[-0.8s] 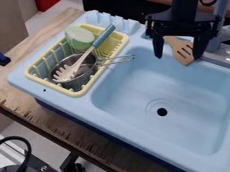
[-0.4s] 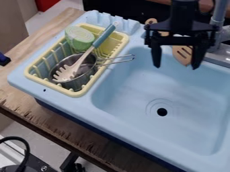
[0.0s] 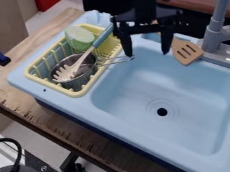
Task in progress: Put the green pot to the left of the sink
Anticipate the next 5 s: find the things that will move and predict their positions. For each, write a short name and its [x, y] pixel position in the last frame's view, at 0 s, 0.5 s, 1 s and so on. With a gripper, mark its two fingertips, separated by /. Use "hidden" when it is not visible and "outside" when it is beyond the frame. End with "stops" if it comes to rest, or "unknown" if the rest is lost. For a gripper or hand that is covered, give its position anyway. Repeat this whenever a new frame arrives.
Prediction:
green toy onion half: [79, 38] [79, 38] [79, 38] [79, 38] [80, 38] [81, 39] [81, 40] [81, 40] [80, 40] [88, 27] [114, 44]
black robot gripper: [129, 57]/[165, 54] [99, 51]/[134, 47] [80, 50]/[113, 44] [66, 41]/[96, 31] [66, 41]/[92, 29] [68, 47]/[93, 36] [70, 49]/[93, 39] [71, 50]/[92, 39] [72, 51]/[91, 39] [78, 41]/[100, 29] [102, 57]/[128, 48]

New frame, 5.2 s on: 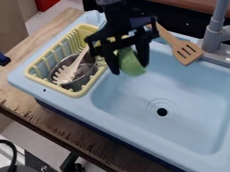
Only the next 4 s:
green toy onion half: [130, 62] [143, 82] [138, 93] [137, 98] [134, 101] [132, 101] [132, 100] stops
slotted wooden spatula: [177, 44] [177, 44] [177, 44] [177, 43] [175, 44] [174, 46] stops
black robot gripper: [117, 74]/[144, 67] [127, 93]/[157, 89] [123, 102]/[151, 99] [124, 106]/[150, 104] [119, 107]/[150, 105] [117, 106]/[151, 102] [117, 103]/[152, 99] [126, 89]/[163, 83] [143, 85]/[181, 80]

